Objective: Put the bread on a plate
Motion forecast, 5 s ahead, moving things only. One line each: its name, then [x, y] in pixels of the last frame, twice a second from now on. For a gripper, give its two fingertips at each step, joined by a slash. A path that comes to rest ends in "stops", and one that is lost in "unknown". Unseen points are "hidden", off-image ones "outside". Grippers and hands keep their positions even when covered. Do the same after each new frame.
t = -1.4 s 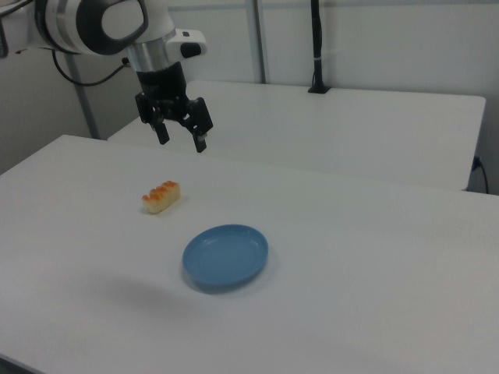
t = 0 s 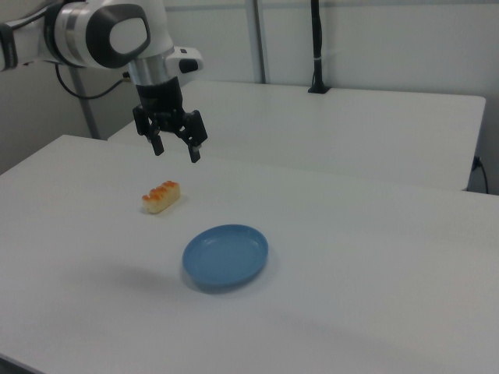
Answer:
bread loaf with orange top: [161, 197] [161, 197] [161, 197] [161, 197] [161, 197] [161, 197] [161, 197] [162, 195] [172, 192] [189, 188] [207, 185]
gripper: [195, 161]/[162, 154] [192, 179]/[161, 174] [181, 185]/[153, 175] [168, 193]/[147, 178] [163, 198]/[142, 185] [166, 201]/[146, 188] [163, 202]/[145, 193] [159, 202]/[151, 198] [165, 185]/[156, 180] [173, 162]/[164, 158] [198, 173]/[188, 169]

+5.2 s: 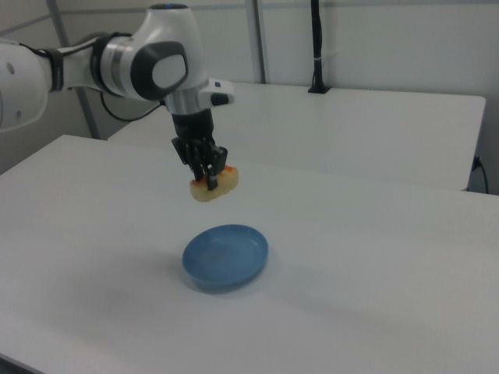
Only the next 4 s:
bread loaf with orange top: [214, 183] [224, 218] [227, 240] [225, 245] [223, 249] stops
gripper: [213, 188]/[202, 184] [228, 230]/[218, 226] [228, 247]/[218, 242] [224, 255]/[213, 250] [232, 252]/[204, 241] [229, 212]/[200, 201] [224, 144]/[193, 135] [211, 142]/[177, 136] [212, 150]/[179, 144]

